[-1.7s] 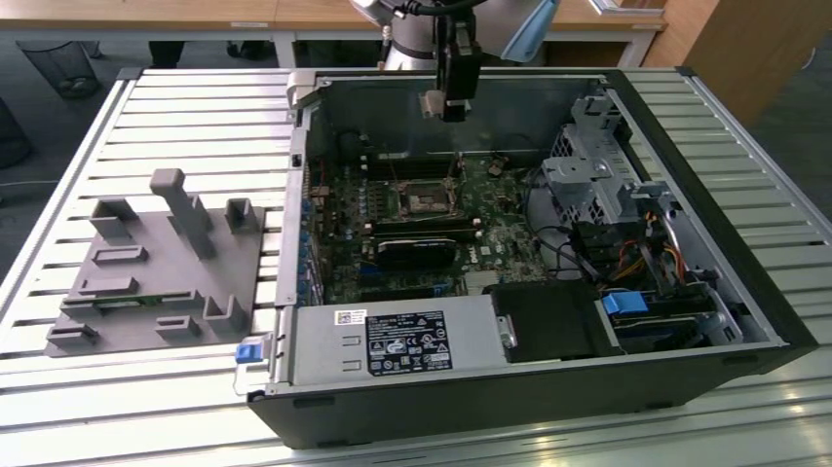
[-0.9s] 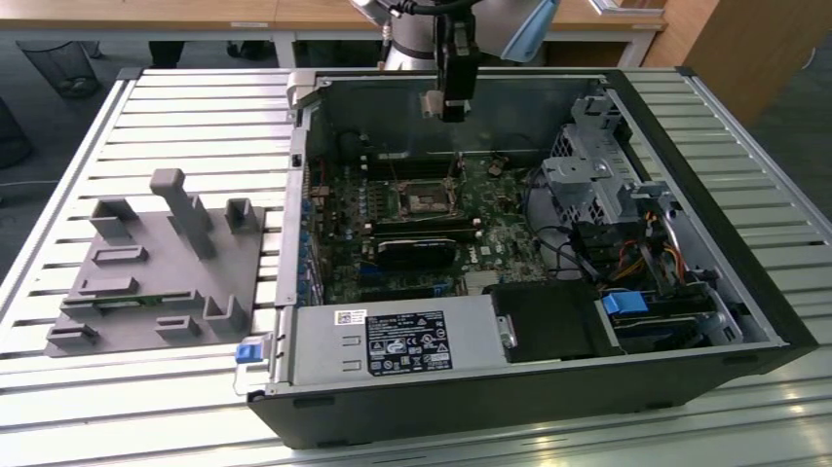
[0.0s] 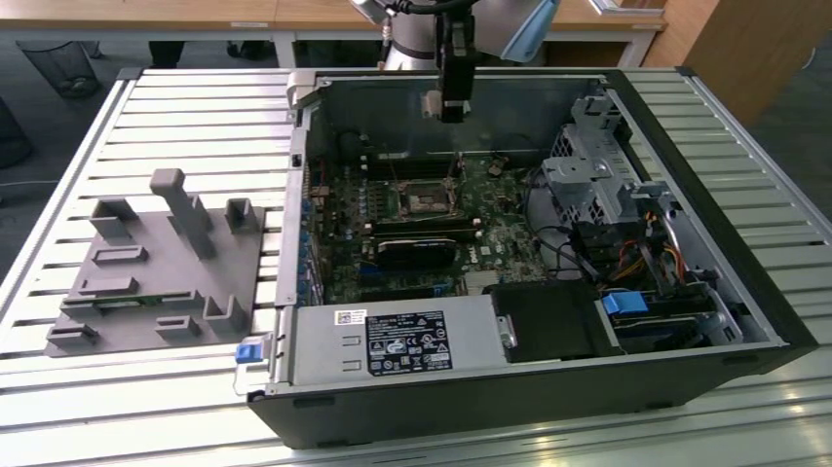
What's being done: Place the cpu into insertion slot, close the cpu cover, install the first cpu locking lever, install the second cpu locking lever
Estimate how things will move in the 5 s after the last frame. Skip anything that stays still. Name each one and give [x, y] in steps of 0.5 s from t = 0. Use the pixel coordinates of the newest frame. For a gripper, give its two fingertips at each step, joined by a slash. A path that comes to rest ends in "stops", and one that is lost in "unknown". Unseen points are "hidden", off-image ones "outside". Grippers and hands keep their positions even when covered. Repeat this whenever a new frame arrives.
cpu chip: [443, 104] [444, 105] [442, 111] [441, 115] [440, 118] [439, 122] [438, 126] [438, 128] [438, 130] stops
gripper: [451, 137]/[448, 111] [450, 138]/[448, 111] [448, 143]/[446, 117] [449, 146]/[444, 120] [448, 149]/[442, 123] [448, 153]/[442, 127] [447, 156]/[442, 130] [447, 159]/[441, 133] [447, 161]/[441, 135] stops

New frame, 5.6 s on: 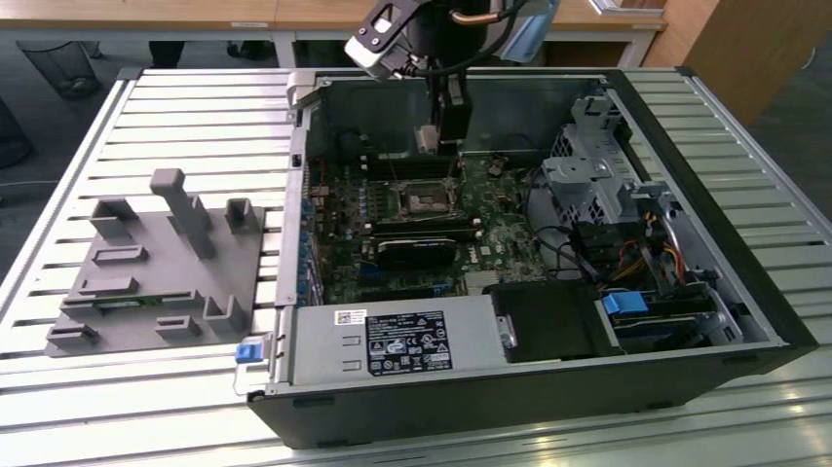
cpu chip: [437, 137] [437, 140] [437, 142] [436, 144] [435, 147] [435, 149] [435, 152] [434, 156] [433, 159] [433, 162] [433, 167]
gripper: [446, 168]/[440, 142] [446, 170]/[440, 144] [445, 172]/[440, 146] [445, 174]/[439, 148] [445, 176]/[439, 150] [444, 178]/[439, 152] [444, 180]/[438, 155] [444, 183]/[438, 158] [443, 187]/[438, 161] [443, 192]/[437, 166] [442, 196]/[436, 171]

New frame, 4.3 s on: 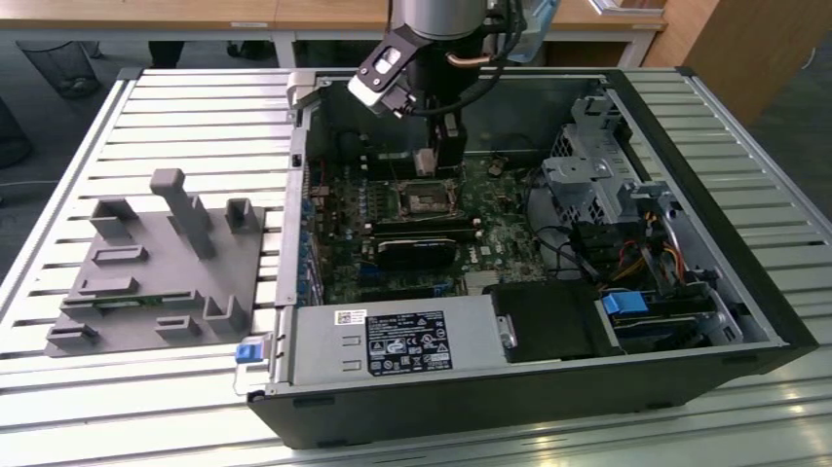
cpu chip: [433, 161] [433, 165] [433, 169] [432, 172] [431, 174] [430, 175] [430, 178] [428, 181] [428, 184] stops
gripper: [443, 190]/[437, 164] [442, 194]/[437, 169] [443, 198]/[437, 173] [442, 201]/[437, 176] [440, 202]/[435, 177] [439, 202]/[434, 178] [438, 205]/[433, 181] [436, 207]/[432, 183] [435, 210]/[431, 186] stops

